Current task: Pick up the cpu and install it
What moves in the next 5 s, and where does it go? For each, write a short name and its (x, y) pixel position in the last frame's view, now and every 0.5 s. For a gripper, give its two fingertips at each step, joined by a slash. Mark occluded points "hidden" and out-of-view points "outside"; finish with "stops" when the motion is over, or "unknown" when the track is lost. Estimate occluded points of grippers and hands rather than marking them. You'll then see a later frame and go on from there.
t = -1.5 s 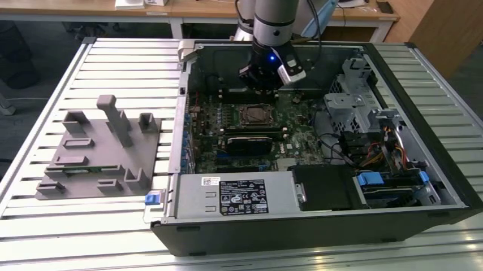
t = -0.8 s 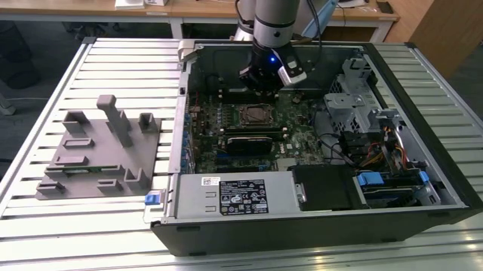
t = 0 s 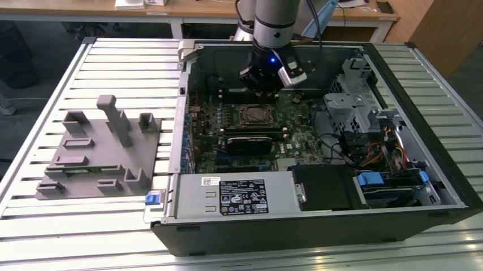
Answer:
gripper: (262, 103)/(262, 103) (262, 104)/(262, 104) (263, 105)/(262, 105) (263, 107)/(263, 107) (264, 103)/(263, 103) (264, 99)/(264, 99) (265, 100)/(264, 100) (265, 104)/(265, 104) (266, 109)/(266, 109) (266, 111)/(266, 111) (267, 116)/(267, 116)

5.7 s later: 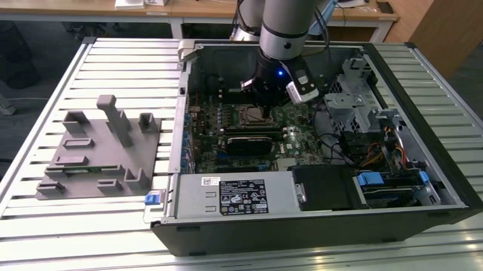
metal CPU socket lever: (266, 120) (265, 120) (263, 121) (262, 121) (260, 121) (258, 122) (258, 123) stops
gripper: (265, 117)/(265, 117) (264, 118)/(264, 118) (261, 119)/(260, 119) (254, 120)/(254, 120) (253, 121)/(252, 121) (251, 123)/(251, 123) (250, 125)/(249, 125) (248, 126)/(248, 126) (246, 126)/(246, 126) stops

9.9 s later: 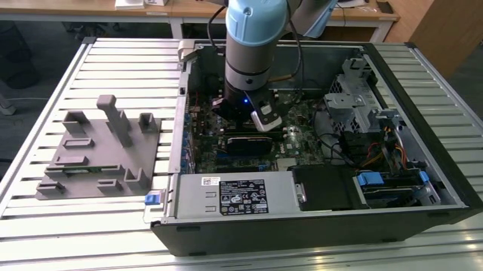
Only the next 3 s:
gripper: (239, 127)/(239, 127) (239, 127)/(239, 127) (239, 126)/(239, 126) (239, 125)/(239, 125) (239, 122)/(239, 122) (239, 120)/(239, 120) (240, 116)/(239, 116)

